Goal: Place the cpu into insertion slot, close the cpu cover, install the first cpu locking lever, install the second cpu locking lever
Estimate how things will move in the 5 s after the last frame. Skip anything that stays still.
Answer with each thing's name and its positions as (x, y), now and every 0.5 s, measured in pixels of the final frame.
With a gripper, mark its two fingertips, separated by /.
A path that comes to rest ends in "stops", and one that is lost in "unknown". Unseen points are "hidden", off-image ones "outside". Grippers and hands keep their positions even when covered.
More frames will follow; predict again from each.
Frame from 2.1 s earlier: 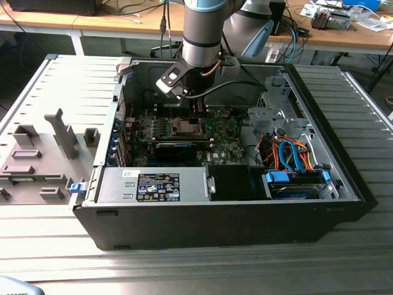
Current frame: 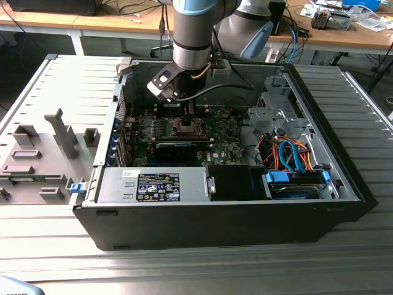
gripper: (189, 125)/(189, 125) (184, 126)/(184, 126) (182, 127)/(182, 127) (181, 129)/(181, 128) (179, 130)/(179, 129) (179, 130)/(179, 130) (182, 130)/(182, 130) (185, 130)/(185, 130) (186, 129)/(186, 129) stops

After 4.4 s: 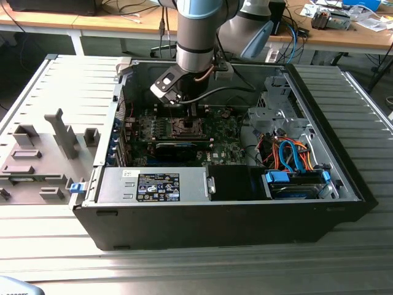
gripper: (188, 128)/(188, 128) (188, 127)/(188, 127) (188, 126)/(188, 126) (188, 125)/(188, 125) (189, 121)/(189, 121) (189, 116)/(189, 115) stops

